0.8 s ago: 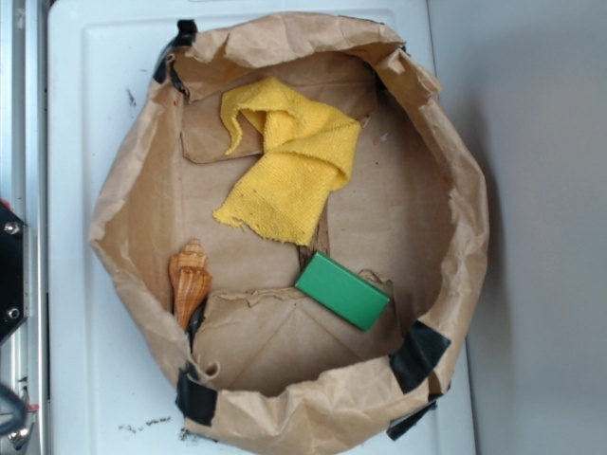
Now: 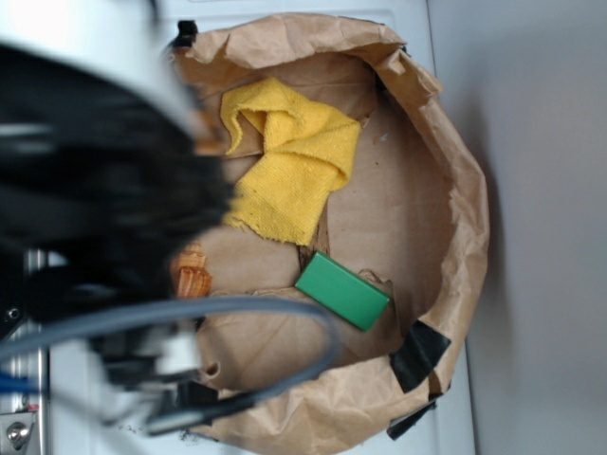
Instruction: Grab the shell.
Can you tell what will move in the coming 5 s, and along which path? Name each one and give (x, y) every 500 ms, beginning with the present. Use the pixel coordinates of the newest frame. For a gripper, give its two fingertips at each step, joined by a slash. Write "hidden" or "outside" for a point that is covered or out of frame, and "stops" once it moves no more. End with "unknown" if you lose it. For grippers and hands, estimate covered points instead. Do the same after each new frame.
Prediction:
orange spiral shell: (190, 281) (190, 281) (190, 281) (190, 281) (190, 281) hidden hidden (190, 281) hidden hidden (167, 289)
black robot gripper: (156, 194)/(180, 332) (225, 191)/(253, 311) (290, 204)/(315, 303) (267, 223)/(288, 308) (214, 190)/(239, 282) (199, 203)/(232, 292) (184, 216)/(225, 302) (183, 229)/(220, 313) (188, 242)/(218, 307) (192, 262)/(210, 298) (174, 266)/(186, 300)

